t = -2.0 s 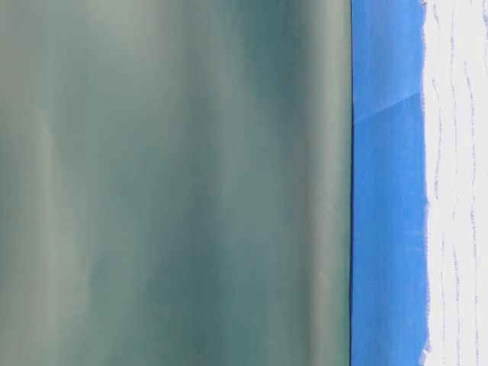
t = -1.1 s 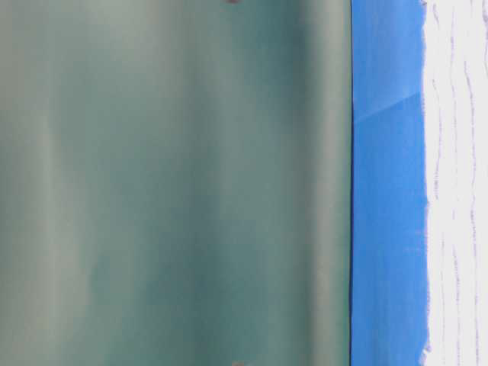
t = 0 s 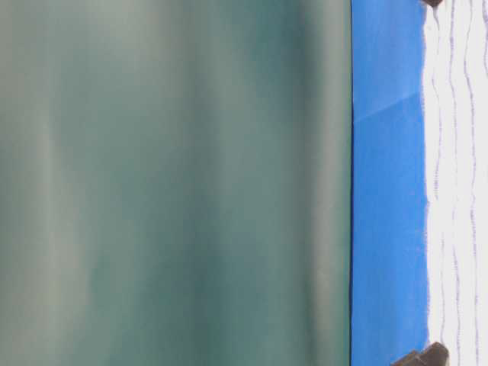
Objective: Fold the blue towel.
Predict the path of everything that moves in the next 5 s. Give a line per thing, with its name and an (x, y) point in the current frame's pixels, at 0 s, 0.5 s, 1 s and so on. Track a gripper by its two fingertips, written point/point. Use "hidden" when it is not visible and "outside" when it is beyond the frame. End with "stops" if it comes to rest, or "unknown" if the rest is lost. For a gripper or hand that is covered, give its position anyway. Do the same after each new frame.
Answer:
white towel with blue stripes: (459, 183) (457, 181) (452, 180) (435, 181) (430, 182) (432, 181) (467, 187) hidden hidden hidden hidden
robot's left gripper: (407, 359)/(435, 351) (426, 355)/(429, 355) (411, 347)/(414, 347) (370, 350)/(373, 350) (358, 360)/(361, 362) outside outside outside outside outside outside
robot's right gripper: (426, 7)/outside (427, 1)/(425, 0) (388, 3)/(387, 2) outside outside outside outside outside outside outside outside

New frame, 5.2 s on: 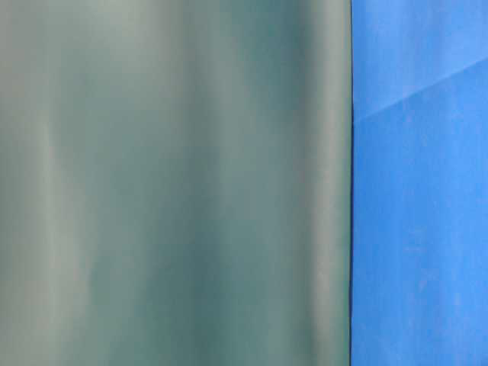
white towel with blue stripes: hidden hidden hidden (402, 180) (402, 185) (398, 151) (395, 97) (398, 65) (411, 65) (427, 139) (435, 176)
robot's left gripper: outside outside outside outside (331, 358)/(331, 362) (291, 200)/(288, 200) (321, 88)/(317, 83) (325, 1)/outside (367, 0)/outside (466, 113)/(466, 108) outside
robot's right gripper: outside outside outside outside outside (277, 64)/(277, 63) (260, 111)/(260, 111) (255, 131)/(255, 131) (284, 136)/(284, 135) (316, 174)/(316, 173) (333, 219)/(332, 218)

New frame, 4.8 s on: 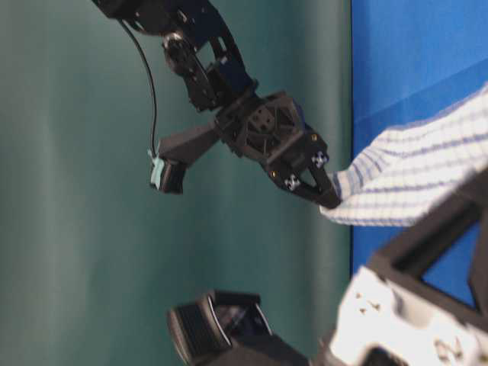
white towel with blue stripes: (435, 172) (435, 183) (435, 187) (441, 185) (441, 185) (441, 185) (441, 185) (441, 185) (440, 185) (436, 185) (427, 185)
robot's left gripper: outside outside outside outside (312, 302)/(304, 295) (298, 288)/(300, 267) (333, 275)/(344, 245) (359, 270)/(373, 237) (370, 269)/(382, 240) (377, 247)/(379, 243) (346, 235)/(348, 231)
robot's right gripper: (325, 206)/(324, 205) (334, 223)/(333, 220) (342, 237)/(330, 208) (276, 196)/(267, 165) (263, 111)/(254, 88) (268, 114)/(257, 90) (321, 144)/(301, 113) (355, 169)/(330, 136) (391, 179)/(363, 146) (381, 163)/(379, 161) (365, 166)/(364, 164)

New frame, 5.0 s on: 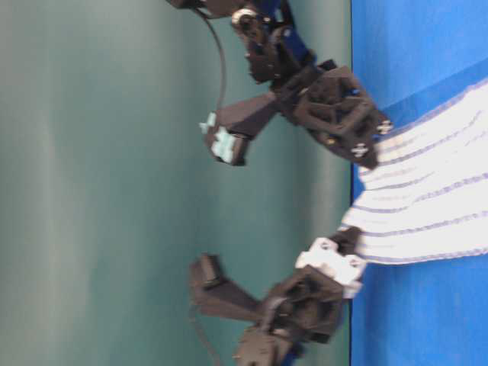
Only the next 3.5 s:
white towel with blue stripes: (427, 185) (398, 188) (397, 183) (410, 172) (425, 165) (449, 175) (461, 181) (461, 181)
robot's left gripper: (347, 235)/(349, 231) (280, 232)/(281, 229) (286, 210)/(288, 208) (338, 216)/(342, 216) (371, 232)/(376, 233) (388, 244)/(399, 248) (364, 267)/(410, 300) (242, 339)/outside
robot's right gripper: (366, 166)/(364, 164) (299, 156)/(298, 155) (302, 143)/(301, 142) (336, 104)/(334, 103) (393, 81)/(391, 81) (427, 74)/(411, 76) (390, 57)/(358, 70) outside

